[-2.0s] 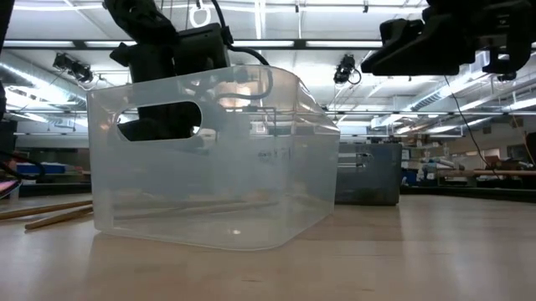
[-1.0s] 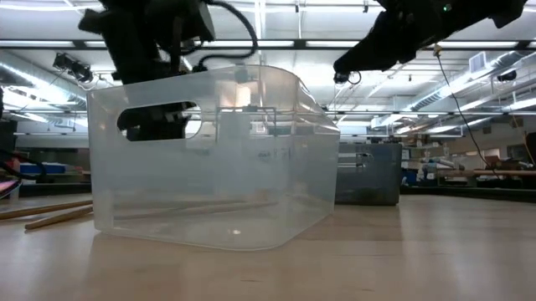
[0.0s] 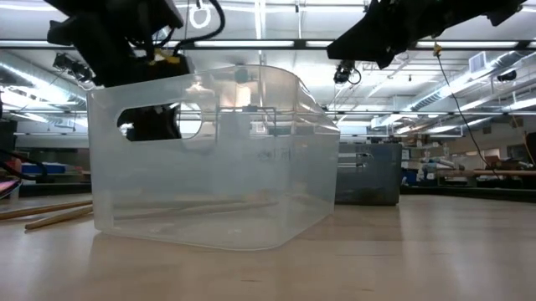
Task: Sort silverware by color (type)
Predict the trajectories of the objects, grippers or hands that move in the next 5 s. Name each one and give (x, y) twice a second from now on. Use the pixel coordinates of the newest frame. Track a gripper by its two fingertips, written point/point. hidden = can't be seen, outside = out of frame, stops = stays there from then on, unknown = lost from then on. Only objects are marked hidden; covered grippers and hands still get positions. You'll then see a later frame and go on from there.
gray-handled spoon: hidden (214, 111) (250, 40) (252, 39) (255, 38) (262, 34) (273, 26) (285, 18) (308, 20) (311, 22) (320, 54)
robot's left gripper: (185, 157)/(183, 159) (213, 114)/(213, 115) (248, 48)/(249, 47) (251, 41)/(253, 40) (256, 43)/(257, 41) (261, 32)/(262, 29) (262, 23)/(263, 20) (287, 18)/(288, 14) (313, 13)/(314, 9) (314, 16)/(316, 12) (310, 41)/(317, 33)
robot's right gripper: (329, 51)/(329, 55) (322, 29)/(323, 35) (316, 18)/(318, 26) (309, 25)/(312, 34) (308, 22)/(311, 34) (308, 17)/(310, 31) (309, 8)/(309, 24) outside/(308, 6) outside/(308, 5) outside (309, 26)/(310, 32)

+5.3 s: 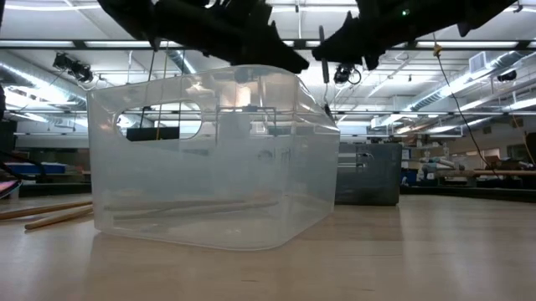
robot's left gripper: (301, 68)/(309, 64) (295, 82)/(302, 79) (297, 80)/(305, 75) (302, 71)/(309, 64) (302, 72)/(309, 65) (286, 75)/(291, 68) (245, 96)/(246, 90) (189, 103)/(188, 99) (108, 127)/(109, 117) outside outside
robot's right gripper: (314, 51)/(316, 55) (327, 92)/(330, 95) (337, 116)/(341, 118) (344, 131)/(347, 135) (346, 136)/(350, 143) (344, 135)/(353, 147) (335, 118)/(342, 131) (318, 73)/(321, 85) (319, 46)/(322, 58) (320, 23)/(322, 36) (319, 21)/(321, 34)

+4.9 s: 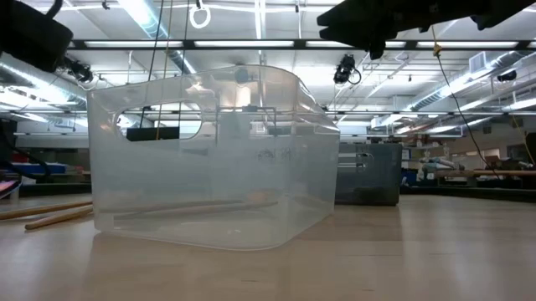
gold utensil with tan handle: (64, 207) (64, 207) (64, 207) (64, 207) (63, 206) (61, 194) (72, 173) (91, 149) (110, 126) (140, 106) (177, 89)
gold spoon with tan handle: (90, 210) (90, 210) (90, 210) (90, 210) (86, 211) (101, 210) (113, 209) stops
robot's left gripper: outside outside (30, 191)/(37, 191) (71, 197)/(78, 200) (66, 217)/(70, 221) (66, 211)/(66, 212) (91, 158)/(92, 158) (119, 127)/(119, 127) (130, 122)/(130, 122) (167, 94)/(168, 92) (211, 52)/(212, 49)

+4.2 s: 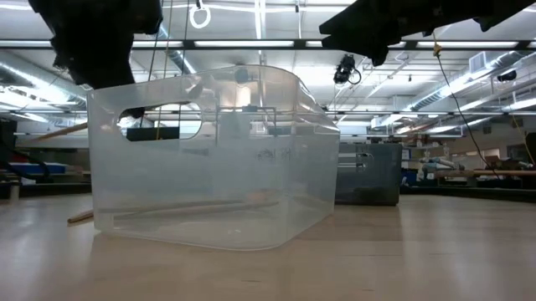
gold utensil with tan handle: (117, 116) (155, 99) (192, 83) (215, 105) (210, 155) (201, 194) (197, 212) stops
robot's left gripper: (141, 115)/(142, 114) (186, 73)/(186, 71) (222, 50)/(223, 47) (239, 94)/(240, 91) (234, 157)/(236, 155) (232, 160)/(236, 155) (230, 147)/(236, 136) (184, 126)/(188, 116) (117, 149)/(122, 146) (98, 179)/(103, 180) (110, 177)/(120, 176)

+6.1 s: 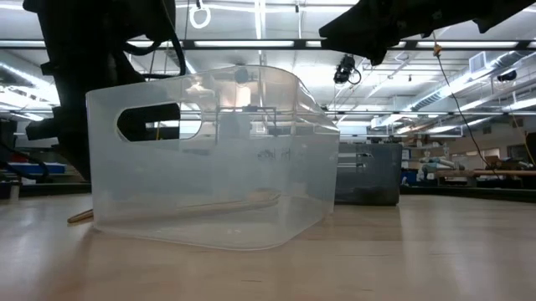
gold spoon with tan handle: (113, 209) (102, 195) (92, 181) (89, 166) (111, 142) (118, 123) (126, 102) (135, 79) (145, 65) (179, 48) (213, 64)
robot's left gripper: (113, 199)/(126, 200) (106, 218)/(112, 219) (111, 205)/(112, 205) (142, 161)/(143, 160) (150, 139)/(151, 138) (158, 124)/(158, 124) (158, 106)/(159, 105) (175, 78)/(176, 77) (180, 71)/(181, 69) (213, 44)/(213, 42) (242, 60)/(243, 58)

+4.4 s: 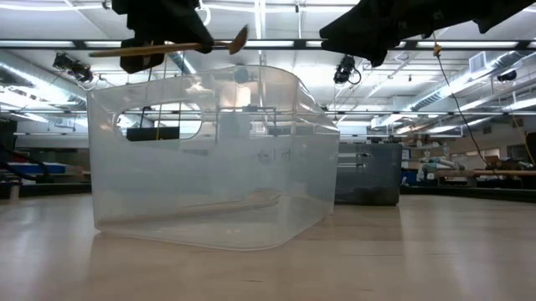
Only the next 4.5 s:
gold utensil with tan handle: (197, 212) (197, 212) (197, 212) (196, 212) (193, 211) (191, 211) (160, 212) (112, 214) stops
gold spoon with tan handle: (171, 48) (209, 52) (226, 111) (213, 168) (202, 202) (198, 203) (166, 205) (118, 208) stops
translucent white plastic bin: (213, 156) (213, 156) (213, 156) (211, 156) (209, 156) (206, 156) (167, 154) (106, 151) stops
robot's left gripper: (207, 49)/(208, 47) (240, 47)/(241, 45) (254, 101)/(255, 99) (247, 176)/(248, 175) (245, 175)/(255, 163) (241, 169)/(250, 155) (131, 128)/(131, 103) (71, 141)/(66, 118) (28, 23)/outside outside

